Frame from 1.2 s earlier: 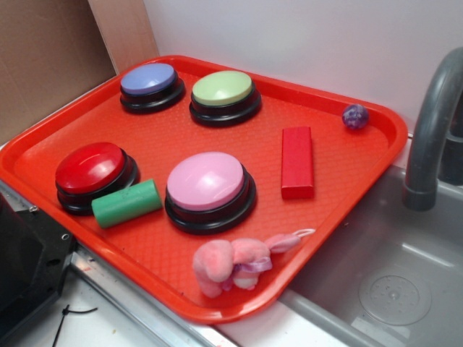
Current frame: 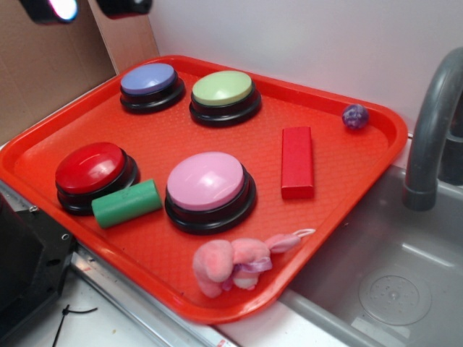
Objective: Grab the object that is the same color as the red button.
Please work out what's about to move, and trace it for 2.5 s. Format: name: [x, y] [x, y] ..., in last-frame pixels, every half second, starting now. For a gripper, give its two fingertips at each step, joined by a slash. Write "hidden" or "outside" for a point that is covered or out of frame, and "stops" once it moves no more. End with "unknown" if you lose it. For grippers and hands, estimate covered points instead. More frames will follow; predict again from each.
red rectangular block: [297, 162] [297, 162] [297, 162] [297, 162] [284, 159] [271, 156]
robot's right gripper: [75, 24]/[134, 15] [195, 68]/[260, 56] [249, 123]/[312, 113] [268, 155]/[327, 149] [277, 159]/[321, 155] [260, 130]/[302, 133]

